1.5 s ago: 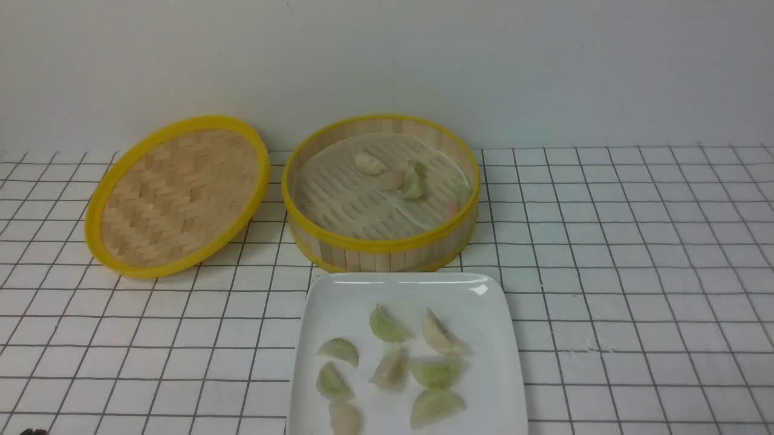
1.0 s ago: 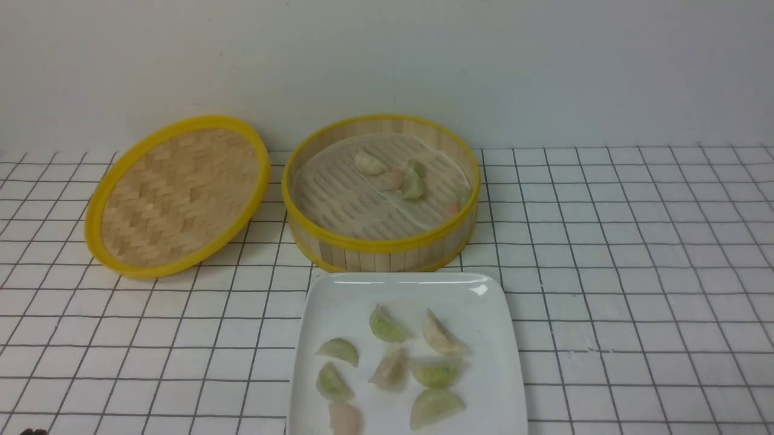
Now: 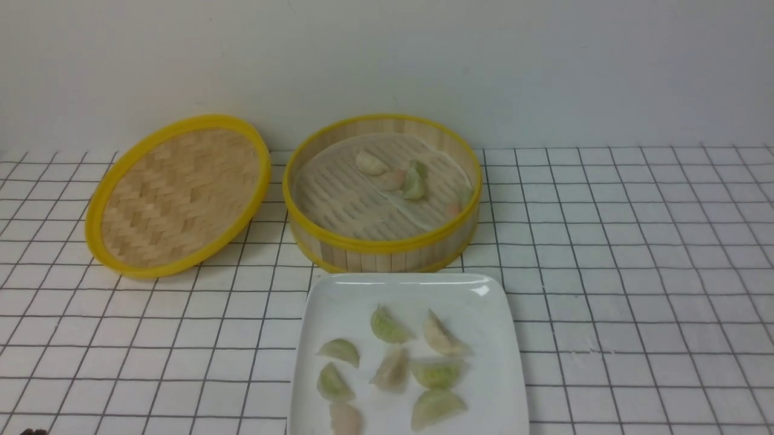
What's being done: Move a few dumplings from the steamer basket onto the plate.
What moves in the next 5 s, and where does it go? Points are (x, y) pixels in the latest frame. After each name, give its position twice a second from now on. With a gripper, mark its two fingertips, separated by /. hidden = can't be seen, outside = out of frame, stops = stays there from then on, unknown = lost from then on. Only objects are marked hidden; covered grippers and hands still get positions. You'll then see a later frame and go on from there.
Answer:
green dumpling: (462, 197) (462, 196) (461, 195) (461, 193) (460, 193) (460, 193) (459, 193) (457, 194) (451, 198) (443, 203) (434, 208)
robot's right gripper: outside (703, 190)/(703, 190) (511, 136)/(513, 136) (437, 183)/(459, 173) (429, 214)/(456, 200) (390, 202)/(416, 188) (414, 193)/(442, 179) (427, 196)/(454, 181) (436, 201)/(461, 185) (405, 198)/(421, 189) (410, 183)/(432, 170)

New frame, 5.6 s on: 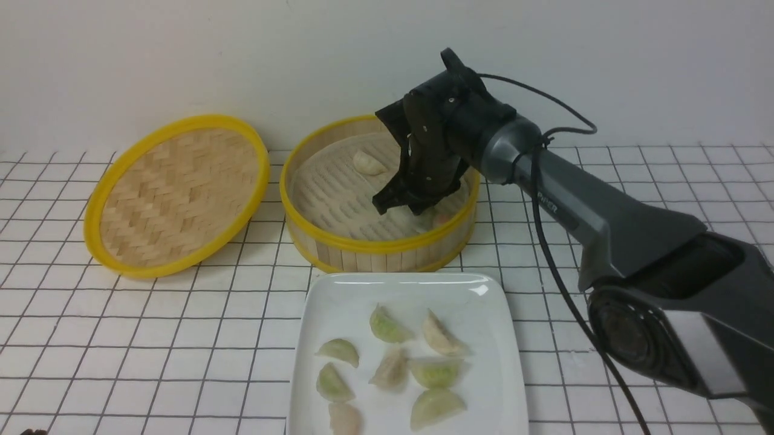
green dumpling: (426, 214) (419, 209) (422, 324) (421, 334) (421, 344) stops
pink dumpling: (443, 220) (443, 220) hidden hidden (443, 220) (443, 220) (443, 219) (444, 202) (469, 239) (494, 342) (484, 344)
robot's right gripper: (415, 206)/(426, 200) (404, 139)/(418, 135) (405, 314)/(419, 307) (375, 219)/(413, 198) (403, 195)/(435, 177) (411, 198)/(444, 179) (420, 221)/(453, 203) (431, 210)/(445, 202) (453, 240)/(470, 235) (458, 340)/(494, 328) (546, 203)/(562, 196)

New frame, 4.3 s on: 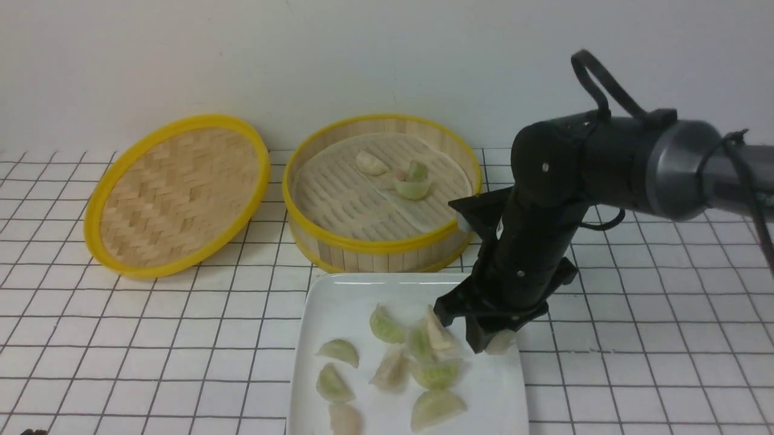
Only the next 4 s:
pink dumpling: (498, 341) (488, 343) (478, 346) (469, 348) stops
robot's right gripper: (477, 343)/(495, 336) (468, 291)/(507, 274) (724, 194)/(724, 194) outside outside outside stops

